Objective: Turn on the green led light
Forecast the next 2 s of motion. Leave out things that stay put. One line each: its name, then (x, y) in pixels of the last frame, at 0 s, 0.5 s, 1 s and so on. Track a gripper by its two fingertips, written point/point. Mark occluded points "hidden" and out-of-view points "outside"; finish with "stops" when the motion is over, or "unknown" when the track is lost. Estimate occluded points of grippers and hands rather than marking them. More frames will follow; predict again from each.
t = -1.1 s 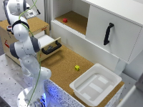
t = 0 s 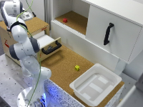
gripper: (20, 24)/(13, 26) (17, 25)/(14, 26) (17, 27)/(17, 27) (19, 30)/(19, 30) (18, 29)/(18, 29)

